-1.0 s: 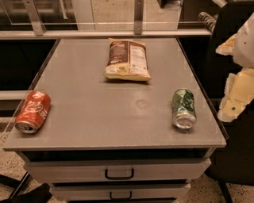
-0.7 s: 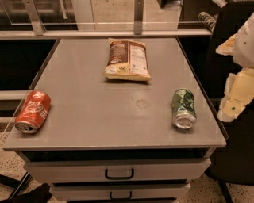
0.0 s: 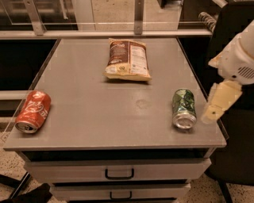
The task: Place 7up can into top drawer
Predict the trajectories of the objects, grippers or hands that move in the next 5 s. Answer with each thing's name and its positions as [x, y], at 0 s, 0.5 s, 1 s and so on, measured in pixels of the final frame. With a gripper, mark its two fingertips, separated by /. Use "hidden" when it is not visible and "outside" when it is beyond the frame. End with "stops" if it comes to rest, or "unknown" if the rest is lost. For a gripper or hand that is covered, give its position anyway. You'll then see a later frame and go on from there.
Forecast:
green soda can: [184, 109] [184, 109] [184, 109] [184, 109] [184, 109] [184, 109] [184, 110] [185, 109] [188, 95] [187, 89] [187, 84]
robot gripper: [206, 121]/[210, 63] [191, 119]/[204, 69] [190, 125]/[198, 72] [187, 131]/[190, 77] [182, 132]/[185, 80] [178, 131]/[180, 83] [177, 125]/[180, 90] [179, 124]/[181, 88] [181, 112]/[181, 73] [180, 106]/[181, 67] [179, 101]/[181, 61]

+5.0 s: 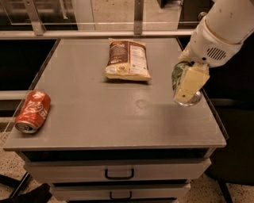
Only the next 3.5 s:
green soda can: [187, 84] [190, 88] [191, 95] [187, 110] [185, 112] [185, 112] [185, 112] [184, 109]
robot gripper: [179, 101]/[181, 61] [182, 103]/[186, 66] [183, 110]/[187, 73] [180, 124]/[185, 87] [178, 126]/[183, 90] [177, 126]/[183, 90] [177, 126]/[183, 90] [180, 133]/[184, 85]

